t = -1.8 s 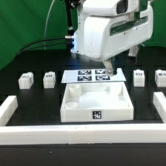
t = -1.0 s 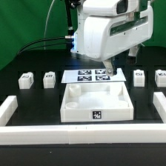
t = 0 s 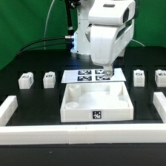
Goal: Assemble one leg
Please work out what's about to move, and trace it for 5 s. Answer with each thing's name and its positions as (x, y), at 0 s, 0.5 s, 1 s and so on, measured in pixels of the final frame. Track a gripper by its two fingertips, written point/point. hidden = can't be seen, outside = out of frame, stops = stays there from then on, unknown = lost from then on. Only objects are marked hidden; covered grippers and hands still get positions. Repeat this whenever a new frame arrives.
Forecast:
white square tabletop: (96, 102) (96, 102) (96, 102) (96, 102) (96, 102) (96, 102) (97, 101) (97, 101) (103, 105) (115, 108) (123, 110)
gripper: (110, 76)/(118, 65) (110, 76)/(115, 65) (102, 73)/(103, 63) (102, 76)/(101, 65) (100, 86)/(99, 74) (101, 90)/(99, 77) (101, 89)/(100, 85) (101, 88)/(100, 86) (105, 90)/(104, 89) (119, 94)/(118, 93) (126, 96)/(125, 94)

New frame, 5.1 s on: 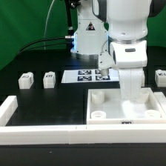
gripper: (126, 96)/(125, 94) (126, 101)/(124, 89) (126, 101)/(124, 87) (123, 78)/(122, 67) (118, 77)/(125, 67) (112, 75)/(133, 69) (129, 72)/(153, 69) (150, 69)/outside (146, 68)/outside (147, 66)/outside (152, 71)/outside

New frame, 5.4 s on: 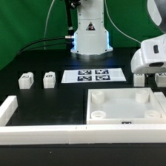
white table leg with tags: (162, 78) (162, 78) (162, 78) (161, 77) (160, 76) (158, 60) (158, 51) (158, 52) (157, 53) (154, 56) (148, 67)
gripper: (152, 76)/outside (152, 77)/outside (150, 80)/outside (153, 81)/outside (156, 80)/(165, 80) (153, 61)/(163, 61) (154, 52)/(164, 52) (157, 54)/outside (152, 48)/(163, 46) (151, 49)/(162, 48) (144, 61)/(156, 59)

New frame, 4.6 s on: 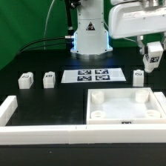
white table leg with tags: (153, 57) (147, 69) (147, 71) (152, 76) (153, 84) (153, 88) (153, 90) (153, 91) (154, 95) (154, 97) (154, 99)
gripper: (149, 51)/(161, 49) (141, 65)/(154, 63) (140, 67)/(153, 65) (140, 69)/(154, 67) (147, 75)/(161, 73) (146, 82)/(159, 80) (147, 82)/(160, 80) (145, 85)/(159, 83) (147, 88)/(161, 86) (147, 92)/(161, 90) (143, 95)/(160, 92)

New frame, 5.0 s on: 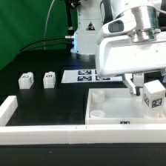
gripper: (143, 95)/(160, 92) (136, 96)/(165, 92) (137, 92)/outside (137, 94)/(165, 89) (136, 90)/(165, 83) (137, 92)/outside (140, 95)/outside (145, 97)/(165, 92) (148, 97)/(162, 93) (148, 95)/(164, 94) (144, 93)/(159, 96)

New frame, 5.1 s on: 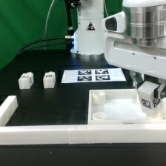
white table leg with tags: (150, 100) (150, 100) (153, 100) (152, 100) (151, 100) (150, 101) (147, 102) (147, 102) (147, 102) (148, 102) (152, 102)
gripper: (144, 92)/(157, 96) (146, 91)/(153, 98) (156, 90)/(156, 97) (156, 90)/(157, 97) (150, 88)/(164, 102) (142, 91)/outside (137, 94)/outside (129, 95)/(162, 99) (131, 97)/outside (131, 98)/outside (144, 97)/(160, 97)

